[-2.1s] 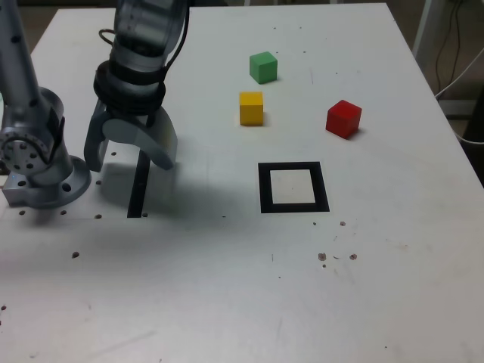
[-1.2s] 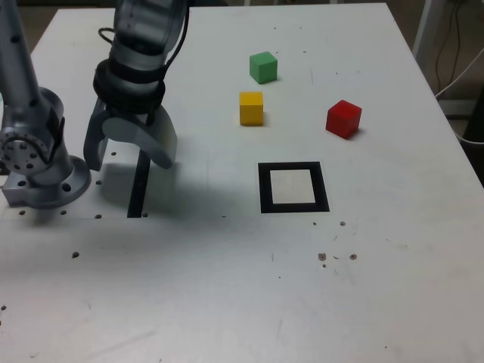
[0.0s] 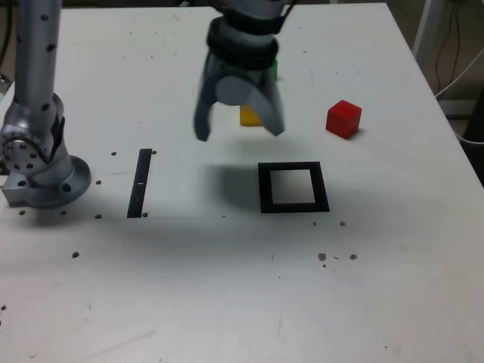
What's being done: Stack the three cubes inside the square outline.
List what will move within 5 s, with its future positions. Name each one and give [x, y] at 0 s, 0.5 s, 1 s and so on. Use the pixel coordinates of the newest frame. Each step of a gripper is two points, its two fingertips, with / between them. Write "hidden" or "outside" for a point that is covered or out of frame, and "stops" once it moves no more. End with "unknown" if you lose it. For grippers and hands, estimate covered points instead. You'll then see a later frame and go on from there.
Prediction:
red cube: [343, 119] [343, 119] [343, 119] [343, 119] [343, 119] [343, 119] [343, 119] [342, 119] [335, 117] [321, 109] [307, 101]
gripper: [268, 150]/[205, 132] [323, 139]/[260, 122] [365, 125]/[304, 111] [379, 113]/[321, 102] [376, 121]/[320, 102] [378, 132]/[328, 103] [372, 146]/[327, 116] [348, 134]/[326, 120] [348, 134]/[326, 120] [347, 134]/[326, 120] [330, 122]/[305, 110]

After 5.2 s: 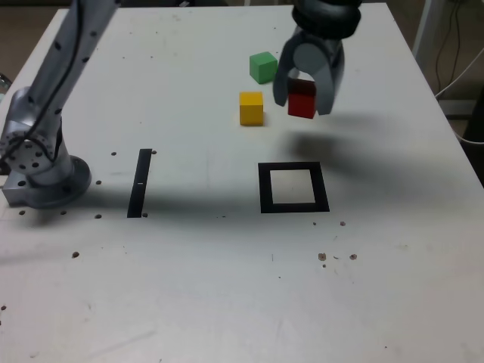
red cube: [302, 98] [288, 123] [286, 151] [290, 173] [294, 181] stops
gripper: [319, 115]/[293, 105] [301, 133]/[272, 125] [298, 161]/[268, 156] [301, 188]/[273, 181] [329, 196]/[276, 185] [333, 196]/[272, 183] [327, 144]/[260, 137] [305, 131]/[241, 124] [289, 109]/[230, 104] [285, 94]/[229, 89] [279, 105]/[224, 93]

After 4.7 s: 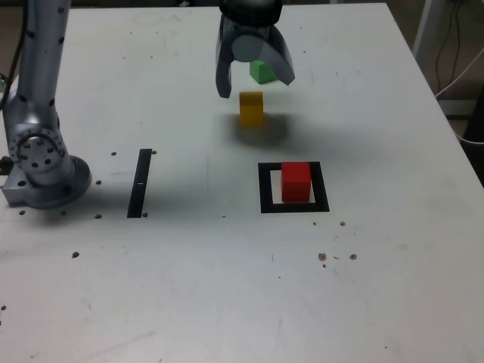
yellow cube: [251, 108] [251, 108] [251, 108] [251, 108] [248, 99] [244, 90] [256, 93] [278, 126] [290, 145] [294, 152] [295, 156]
gripper: [285, 98]/[229, 90] [280, 114]/[226, 102] [268, 126]/[230, 118] [253, 123]/[232, 119] [253, 123]/[232, 118] [249, 109]/[226, 104] [268, 110]/[242, 105] [290, 143]/[263, 138] [301, 161]/[274, 156] [305, 171]/[278, 166] [306, 173]/[279, 167]

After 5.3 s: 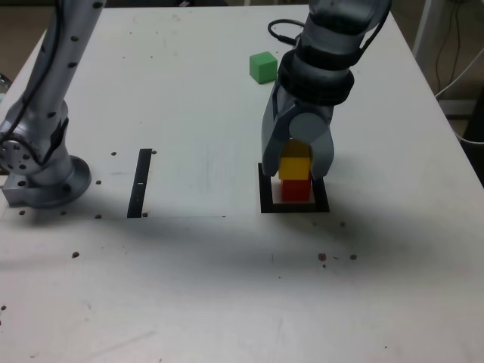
gripper: [312, 176]/[277, 169] [338, 179]/[276, 166] [330, 150]/[264, 139] [310, 124]/[245, 115] [314, 81]/[255, 77] [314, 50]/[260, 48] [303, 49]/[253, 46] [292, 68]/[246, 63] [274, 81]/[242, 76] [259, 77]/[242, 74] [260, 77]/[243, 75]

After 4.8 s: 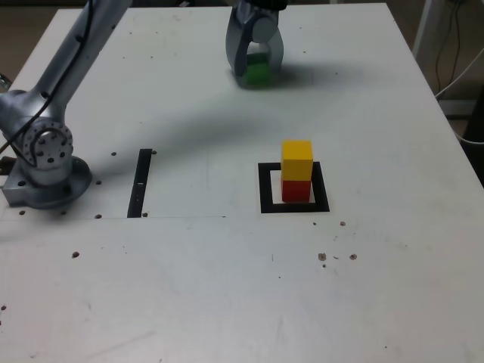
green cube: [257, 69] [255, 66] [256, 61] [266, 80] [284, 115] [295, 126] [297, 136] stops
gripper: [260, 77]/[242, 74] [260, 76]/[242, 73] [264, 69]/[243, 65] [277, 94]/[252, 89] [294, 125]/[267, 120] [306, 137]/[279, 131] [315, 150]/[280, 141] [340, 157]/[274, 139] [345, 111]/[272, 101] [326, 111]/[254, 100] [249, 113]/[178, 106]

